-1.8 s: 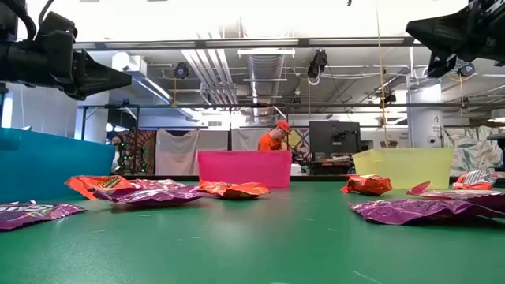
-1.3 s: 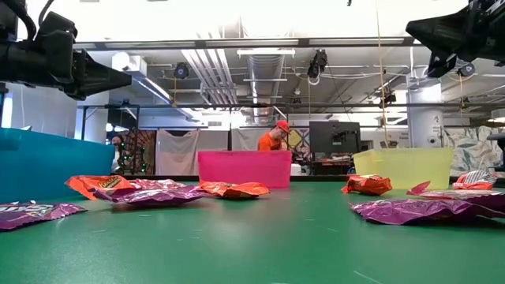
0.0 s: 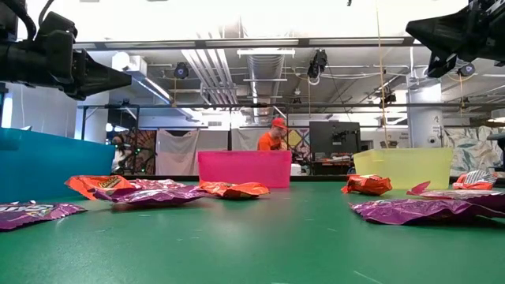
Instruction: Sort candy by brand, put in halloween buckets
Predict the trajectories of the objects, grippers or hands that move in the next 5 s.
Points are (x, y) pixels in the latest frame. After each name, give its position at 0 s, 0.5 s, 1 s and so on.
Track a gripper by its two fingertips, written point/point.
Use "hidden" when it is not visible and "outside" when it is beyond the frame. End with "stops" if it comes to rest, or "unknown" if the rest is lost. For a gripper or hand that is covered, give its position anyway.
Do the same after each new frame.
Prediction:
pink candy packet: (151, 184) (151, 184) (151, 184) (151, 184) (151, 184) (151, 184) (151, 184) (151, 184) (148, 182) (147, 156) (157, 102)
robot's left gripper: (130, 80)/(131, 78) (131, 80)/(131, 76) (130, 82)/(131, 76) (132, 64)/(132, 57) (130, 74)/(133, 71) (141, 122)/(144, 123) (137, 162)/(141, 163) (142, 173)/(151, 176) (141, 183)/(149, 185) (145, 181)/(146, 181) (182, 121)/(182, 121)
robot's right gripper: (405, 35)/(405, 35) (405, 35)/(405, 35) (406, 32)/(406, 32) (406, 30)/(406, 30) (386, 39)/(386, 39) (362, 46)/(362, 47) (364, 54)/(365, 54) (364, 53)/(365, 57) stops

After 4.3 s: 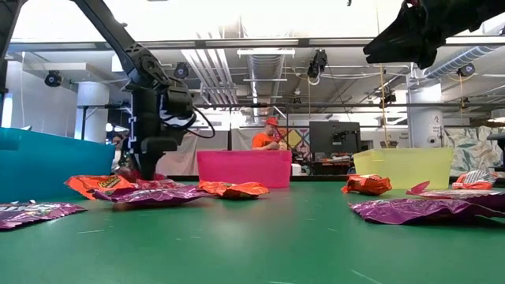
pink candy packet: (144, 178) (153, 124) (162, 69) (156, 36) (85, 91) (60, 120) hidden hidden hidden hidden hidden
robot's left gripper: (144, 183)/(146, 184) (153, 156)/(153, 156) (221, 73)/(221, 72) (141, 32)/(141, 32) (67, 104)/(64, 102) (66, 106)/(57, 102) (64, 106)/(51, 101) (134, 72)/(121, 66) (142, 46)/(129, 41) (133, 58)/(120, 54) (136, 55)/(123, 51)
robot's right gripper: (364, 52)/(366, 60) (364, 52)/(367, 60) (364, 53)/(367, 61) (366, 60)/(368, 67) (366, 62)/(369, 70) (365, 54)/(367, 65) (358, 51)/(361, 62) (310, 41)/(318, 54) (255, 59)/(274, 75) (240, 151)/(267, 157) (246, 195)/(268, 195)

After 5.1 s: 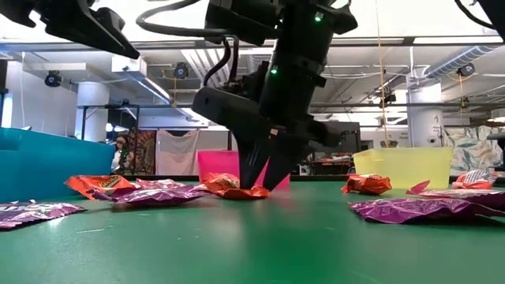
orange Reese's packet: (235, 187) (248, 159) (344, 78) (391, 110) (420, 177) (420, 177) (420, 177) hidden hidden (420, 177) hidden
purple candy packet: (425, 211) (425, 211) (425, 211) (425, 211) (425, 211) (425, 211) (422, 212) (418, 212) (409, 211) (389, 208) (386, 203)
robot's left gripper: (137, 55)/(124, 51) (144, 51)/(127, 43) (170, 48)/(157, 40) (162, 43)/(146, 25) (171, 48)/(156, 28) (158, 41)/(138, 19) (159, 42)/(141, 20) (163, 43)/(146, 23) (163, 43)/(146, 24) (167, 43)/(154, 26) (167, 43)/(154, 26)
robot's right gripper: (247, 196)/(265, 196) (267, 156)/(268, 156) (360, 75)/(361, 75) (411, 103)/(412, 103) (389, 106)/(398, 106) (367, 51)/(358, 69) (417, 180)/(398, 180) (420, 217)/(392, 205) (406, 236)/(403, 235) (338, 147)/(338, 147) (342, 175)/(335, 175)

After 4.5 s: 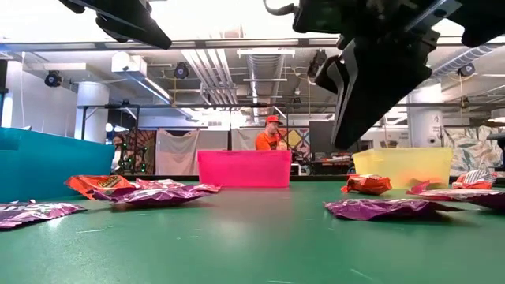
purple candy packet: (389, 208) (386, 203) (384, 197) (381, 192) (323, 157) (264, 123) (252, 163) hidden hidden hidden hidden
robot's left gripper: (167, 43)/(154, 26) (167, 43)/(154, 26) (167, 43)/(154, 26) (168, 43)/(155, 27) (160, 64)/(149, 62) (158, 57)/(149, 53) (165, 51)/(160, 47) (172, 63)/(169, 59) (195, 116)/(195, 118) (209, 155)/(207, 163) (208, 178)/(206, 184)
robot's right gripper: (338, 147)/(338, 147) (342, 175)/(335, 175) (352, 240)/(341, 227) (336, 227)/(336, 226) (253, 114)/(254, 113) (252, 121)/(252, 121) (250, 122)/(258, 123) (274, 92)/(280, 101) (306, 59)/(307, 74) (300, 61)/(302, 77) (299, 60)/(300, 75)

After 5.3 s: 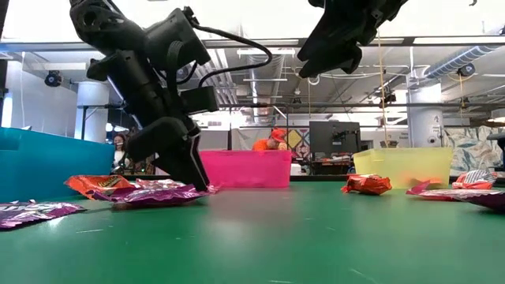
pink candy packet: (178, 187) (164, 147) (150, 107) (92, 99) (17, 121) hidden hidden hidden hidden hidden hidden
orange Reese's packet: (367, 185) (367, 185) (367, 185) (367, 185) (367, 185) (367, 185) (367, 185) (367, 185) (367, 185) (362, 185) (346, 139)
robot's left gripper: (205, 184)/(203, 190) (204, 194)/(204, 194) (207, 106)/(207, 106) (50, 87)/(50, 87) (23, 118)/(14, 116) (74, 102)/(56, 98) (136, 58)/(126, 57) (141, 45)/(131, 42) (139, 55)/(130, 52) (142, 55)/(134, 53) (143, 53)/(135, 50)
robot's right gripper: (298, 58)/(299, 74) (298, 58)/(299, 74) (298, 58)/(299, 74) (298, 59)/(299, 75) (297, 58)/(299, 74) (308, 72)/(314, 89) (379, 142)/(397, 146) (354, 171)/(377, 169) (352, 192)/(376, 191) (350, 195)/(366, 195) (348, 179)/(355, 180)

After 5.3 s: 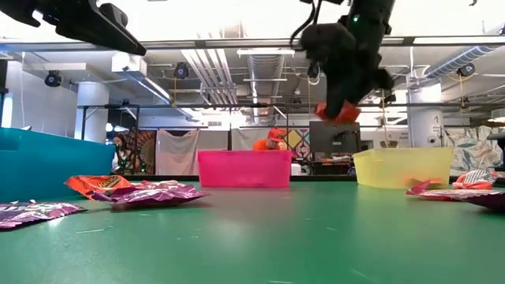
pink candy packet: (452, 193) (452, 193) (452, 193) (452, 193) (452, 193) (454, 192) (446, 188) (399, 165) (278, 74) (248, 21) (235, 11)
robot's left gripper: (144, 51)/(136, 48) (145, 49)/(138, 45) (145, 48)/(138, 44) (145, 49)/(139, 43) (161, 46)/(155, 40) (164, 41)/(158, 36) (164, 41)/(158, 36) (164, 41)/(158, 36) (183, 35)/(179, 27) (207, 29)/(206, 13) (228, 23)/(229, 9)
robot's right gripper: (330, 119)/(336, 121) (378, 123)/(385, 121) (372, 133)/(387, 129) (356, 122)/(367, 125) (423, 162)/(417, 160) (448, 189)/(427, 179) (434, 211)/(420, 204) (387, 181)/(387, 181) (237, 60)/(238, 61) outside outside

